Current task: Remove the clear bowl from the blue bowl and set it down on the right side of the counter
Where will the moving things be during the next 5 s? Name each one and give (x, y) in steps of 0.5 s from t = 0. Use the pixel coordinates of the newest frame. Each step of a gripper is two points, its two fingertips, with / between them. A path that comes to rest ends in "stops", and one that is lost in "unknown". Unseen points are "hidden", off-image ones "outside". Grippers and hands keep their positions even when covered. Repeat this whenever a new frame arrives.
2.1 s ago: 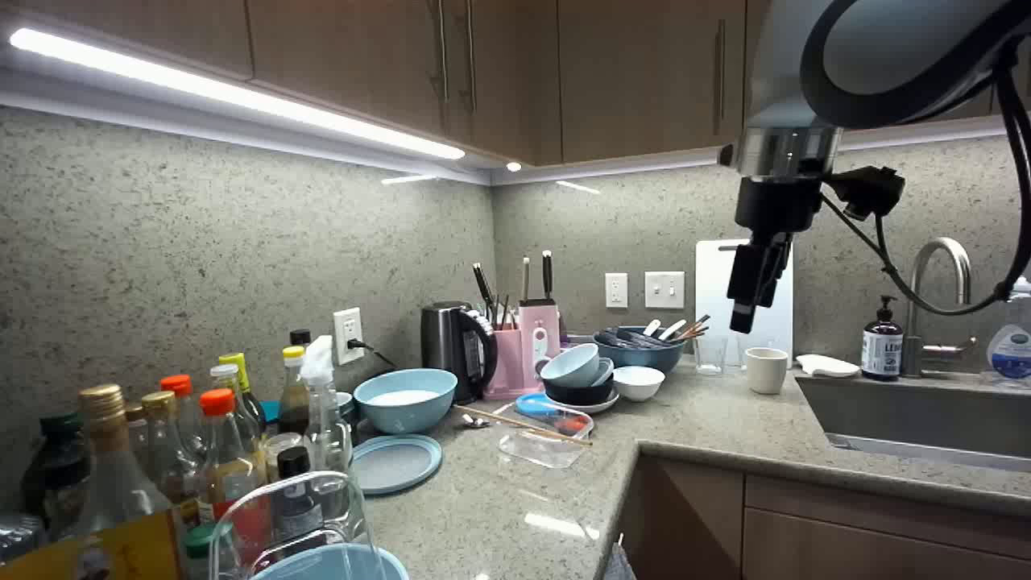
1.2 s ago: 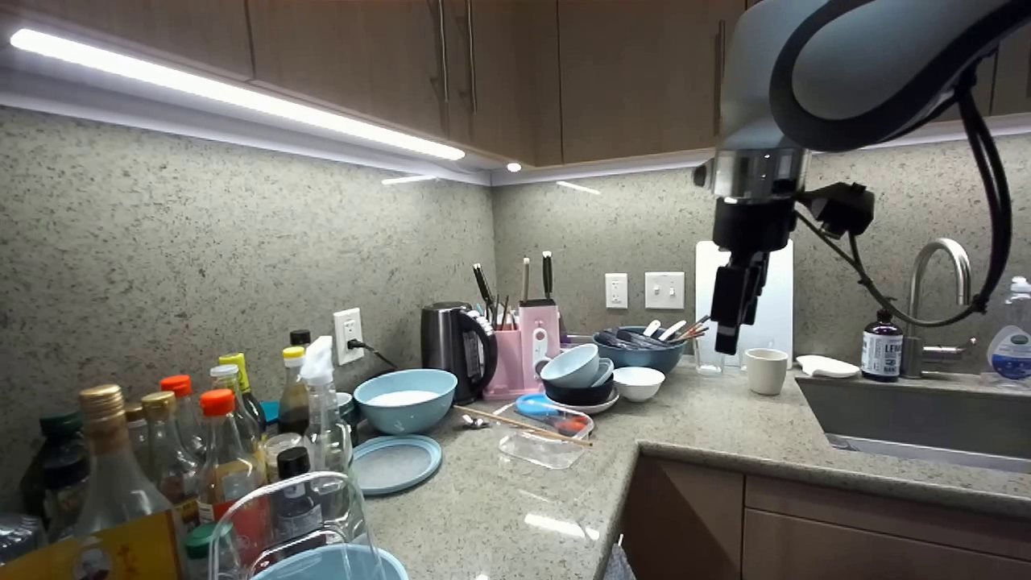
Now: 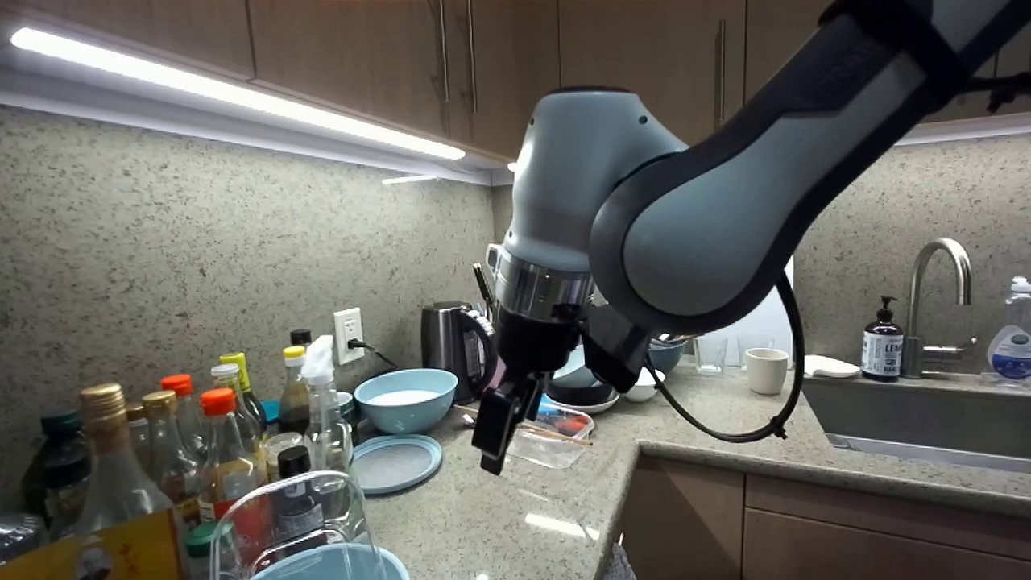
clear plastic bowl: (295, 549) (295, 549) (295, 549) (295, 549) (304, 549) (319, 544) (332, 519) (356, 467) (414, 398) (515, 324) (530, 319)
light blue bowl: (329, 575) (329, 575) (329, 575) (329, 575) (331, 575) (341, 572) (349, 569) stops
gripper: (526, 419)/(492, 467) (503, 426)/(455, 466) (431, 472)/(366, 514) (381, 514)/(305, 567) (389, 524)/(342, 559) (374, 519)/(362, 528) (360, 517)/(355, 521) (366, 466)/(361, 470) (441, 353)/(437, 356) (550, 291)/(545, 292) (542, 303)/(537, 305)

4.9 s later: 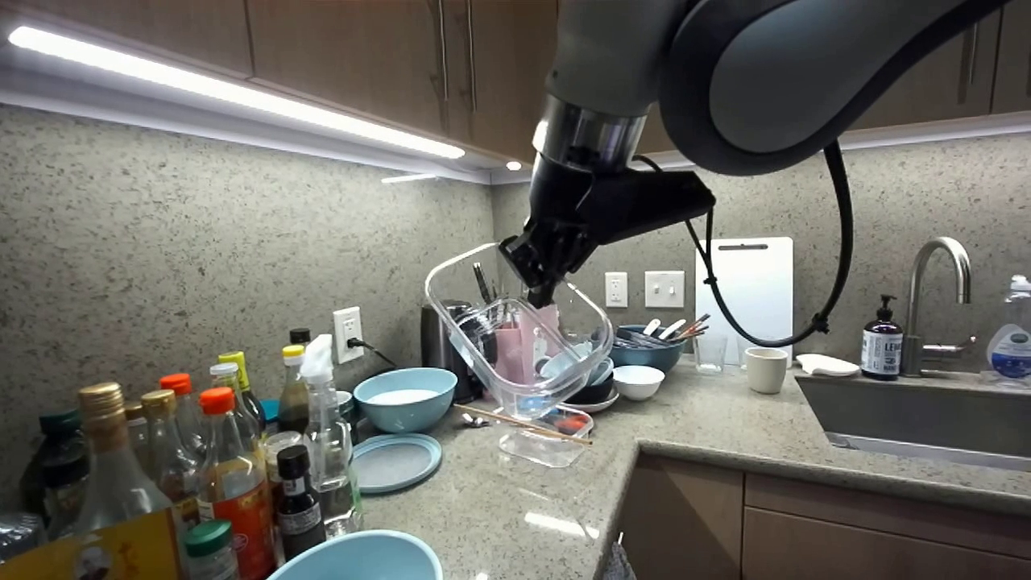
clear plastic bowl: (517, 329) (564, 291) (704, 259) (775, 268) (781, 280) (803, 302) (808, 323) (801, 334) (787, 351) (778, 365) (776, 380)
gripper: (540, 303)/(536, 304) (587, 278)/(582, 278) (732, 252)/(727, 251) (806, 260)/(801, 259) (807, 272)/(801, 272) (833, 293)/(827, 293) (835, 307)/(830, 307) (830, 332)/(825, 331) (817, 352)/(813, 352) (809, 354)/(805, 354) (808, 370)/(804, 370)

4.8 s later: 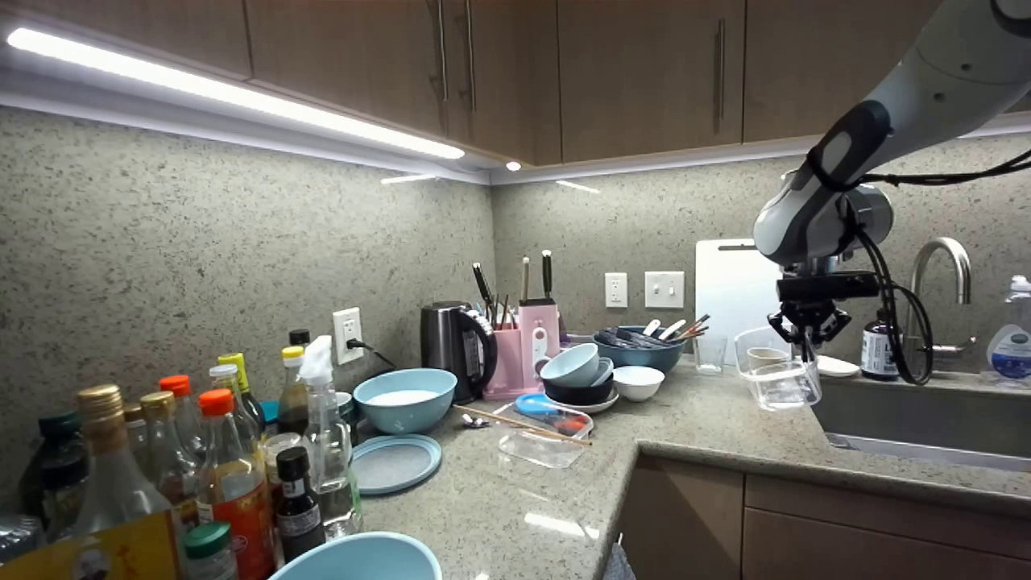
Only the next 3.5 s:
clear plastic bowl: (778, 371) (772, 393) (778, 400) (784, 406) stops
gripper: (810, 360)/(806, 361) (804, 384)/(800, 384) (820, 398)/(813, 399) (838, 390)/(806, 396) (827, 349)/(780, 359) (787, 318)/(740, 330) (743, 346)/(699, 365) (735, 352)/(690, 371)

